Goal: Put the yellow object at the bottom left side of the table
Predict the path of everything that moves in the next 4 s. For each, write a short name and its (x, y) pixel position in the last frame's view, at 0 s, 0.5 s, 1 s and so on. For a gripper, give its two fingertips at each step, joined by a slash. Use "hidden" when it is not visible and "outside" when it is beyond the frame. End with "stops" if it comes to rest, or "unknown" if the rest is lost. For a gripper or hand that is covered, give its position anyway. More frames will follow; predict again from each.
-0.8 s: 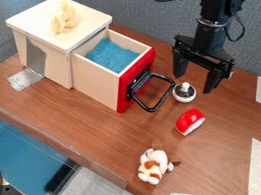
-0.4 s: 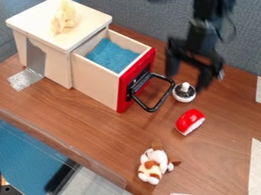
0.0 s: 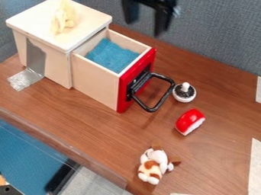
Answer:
yellow plush toy: (63, 18) (63, 19) (62, 20) (62, 20) (59, 19) (54, 21) (45, 61) (39, 104) (42, 120)
black robot gripper: (130, 23)/(158, 36) (95, 20)/(123, 32) (61, 18)/(88, 27) (35, 16)/(60, 24) (41, 19)/(55, 25) (40, 22)/(48, 27) (32, 59)/(40, 64) (26, 100)/(34, 105) (31, 117)/(38, 122)

